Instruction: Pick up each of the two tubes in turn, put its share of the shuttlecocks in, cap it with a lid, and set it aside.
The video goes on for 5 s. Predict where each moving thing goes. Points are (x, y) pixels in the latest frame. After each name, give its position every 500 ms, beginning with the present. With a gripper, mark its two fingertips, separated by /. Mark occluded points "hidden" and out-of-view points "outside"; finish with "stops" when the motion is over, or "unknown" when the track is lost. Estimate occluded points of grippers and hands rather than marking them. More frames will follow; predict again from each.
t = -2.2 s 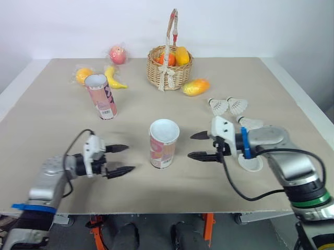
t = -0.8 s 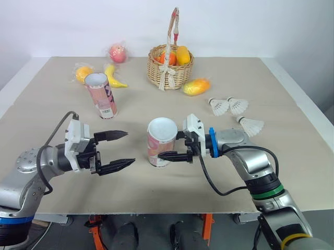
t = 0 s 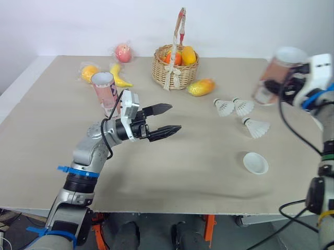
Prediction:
pink shuttlecock tube: (279, 77) (300, 104) (301, 110) (297, 111) (298, 111) (304, 114) stops
pink shuttlecock tube: (107, 95) (102, 97) (103, 97) (101, 98) (103, 97) (109, 95) (109, 94) (111, 93) (121, 94) (134, 96) (136, 126)
white shuttlecock: (256, 127) (252, 125) (252, 125) (249, 124) (250, 124) (256, 127) stops
white shuttlecock: (243, 106) (239, 104) (239, 104) (236, 104) (237, 104) (243, 106) stops
left gripper: (173, 106)/(182, 127) (185, 109)/(194, 129) (183, 112)/(193, 131) (165, 116)/(177, 133) (120, 120)/(137, 128) (83, 118)/(105, 118) (94, 111)/(115, 111) (104, 105)/(124, 106) (116, 104)/(131, 110) (128, 102)/(138, 115) (127, 123)/(130, 142)
right gripper: (276, 72)/(264, 83) (295, 97)/(286, 107) (296, 108)/(282, 118) (286, 114)/(269, 125) (244, 116)/(229, 129) (196, 114)/(184, 131) (195, 114)/(182, 132) (197, 114)/(183, 133) (207, 113)/(192, 131) (217, 111)/(201, 129) (223, 123)/(202, 132)

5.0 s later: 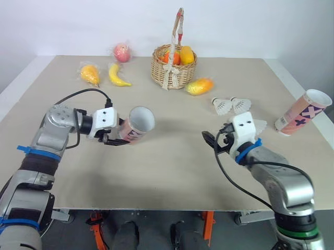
pink shuttlecock tube: (136, 126) (142, 132) (141, 134) (141, 135) (140, 137) (144, 137) (142, 135) (138, 134) (138, 135) stops
white shuttlecock: (221, 106) (219, 104) (217, 103) (203, 99) (180, 106) (162, 119) hidden hidden hidden hidden hidden
white shuttlecock: (254, 126) (251, 124) (251, 124) (252, 124) hidden hidden hidden (254, 125) (252, 123) (249, 123) (246, 122)
left gripper: (127, 123)/(130, 142) (133, 130)/(136, 151) (132, 132)/(135, 152) (132, 133)/(135, 154) (132, 134)/(134, 155) (136, 135)/(138, 156) (134, 132)/(135, 154) (129, 131)/(129, 153) (130, 132)/(130, 154) stops
right gripper: (223, 123)/(202, 132) (222, 110)/(204, 116) (218, 107)/(207, 110) (204, 103)/(199, 104) (188, 111)/(184, 117) (172, 123)/(169, 128) (195, 114)/(190, 127) (235, 119)/(224, 132) (264, 131)/(249, 136) (257, 129)/(243, 135) (249, 127)/(237, 134)

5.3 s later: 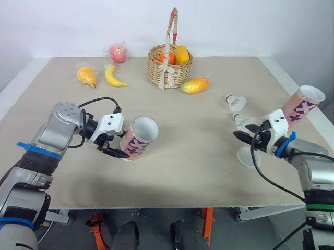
white shuttlecock: (244, 122) (232, 113) (221, 105) (176, 116) (151, 125) (144, 131) stops
white shuttlecock: (236, 103) (235, 102) (234, 102) (235, 102) (237, 103) hidden (236, 103) (233, 103) (226, 103) stops
right gripper: (245, 126)/(233, 133) (232, 119)/(223, 123) (219, 112)/(214, 114) (179, 121)/(175, 126) (159, 118)/(159, 132) (187, 104)/(184, 123) (233, 99)/(219, 110) (234, 99)/(221, 111) (230, 96)/(221, 110) (232, 90)/(222, 99) (227, 95)/(215, 102)

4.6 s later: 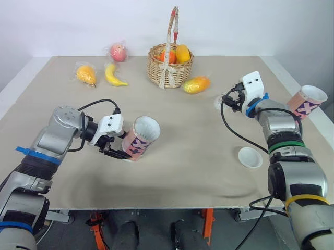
white shuttlecock: (224, 103) (223, 102) (223, 102) (222, 102) (221, 102) (215, 119) (210, 137) (208, 141) (207, 143) (204, 142) (194, 128)
right gripper: (232, 89)/(222, 97) (229, 94)/(216, 101) (236, 95)/(223, 102) (238, 101)/(224, 106) (229, 97)/(221, 106) (222, 113)/(217, 119) (216, 130)/(213, 133) (225, 139)/(219, 151) (223, 145)/(213, 161) (208, 145)/(198, 154) (199, 132)/(194, 136)

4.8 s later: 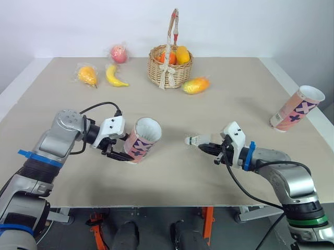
pink shuttlecock tube: (142, 140) (142, 141) (142, 140) (144, 140) (144, 139) (143, 138) (143, 138) (153, 136) (170, 137) (176, 147) (175, 148)
white shuttlecock: (199, 141) (186, 108) (156, 124) (149, 130) (149, 131) (148, 132) hidden (156, 127) (171, 126) (177, 137) (176, 139)
left gripper: (134, 138)/(135, 159) (134, 138)/(135, 159) (135, 137)/(136, 159) (135, 137)/(137, 158) (136, 137)/(137, 158) (135, 135)/(137, 157) (136, 135)/(137, 156) (146, 135)/(149, 156) (164, 138)/(171, 160) (168, 148)/(174, 167) (168, 148)/(174, 168)
right gripper: (203, 144)/(198, 146) (192, 114)/(188, 119) (164, 124)/(161, 132) (163, 103)/(166, 130) (158, 120)/(159, 124) (144, 133)/(146, 137) (147, 127)/(149, 131) (189, 107)/(189, 114) (239, 129)/(234, 147) (248, 141)/(243, 152) (244, 144)/(241, 148)

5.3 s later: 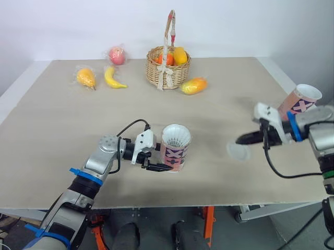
white round plastic lid: (239, 151) (188, 133) (176, 132) (181, 135) (178, 135) (177, 134) (177, 135) (176, 136) (176, 135) (176, 133) (176, 132)
left gripper: (168, 148)/(174, 168) (168, 148)/(174, 168) (169, 148)/(174, 169) (169, 149)/(174, 169) (168, 149)/(174, 169) (168, 148)/(173, 169) (168, 149)/(173, 169) (167, 149)/(172, 169) (159, 148)/(163, 169) (150, 147)/(152, 168) (140, 147)/(141, 168)
right gripper: (236, 140)/(235, 143) (180, 119)/(180, 123) (168, 119)/(169, 123) (172, 122)/(173, 126) (167, 121)/(171, 132) (169, 106)/(173, 122) (169, 115)/(172, 126) (168, 130)/(170, 135) (176, 138)/(176, 148) (186, 145)/(184, 161) (195, 151)/(193, 174)

